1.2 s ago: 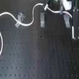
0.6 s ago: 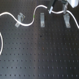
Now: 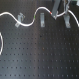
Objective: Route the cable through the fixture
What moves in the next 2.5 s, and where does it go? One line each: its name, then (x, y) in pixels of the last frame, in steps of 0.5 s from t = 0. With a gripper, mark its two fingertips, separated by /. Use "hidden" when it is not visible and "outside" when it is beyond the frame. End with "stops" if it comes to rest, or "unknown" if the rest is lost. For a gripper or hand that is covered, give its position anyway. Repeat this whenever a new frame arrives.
robot gripper: (66, 14)/(67, 13) (67, 16)/(68, 14) (67, 18)/(67, 16) (66, 19)/(67, 18) (66, 20)/(67, 18) (66, 20)/(66, 19)

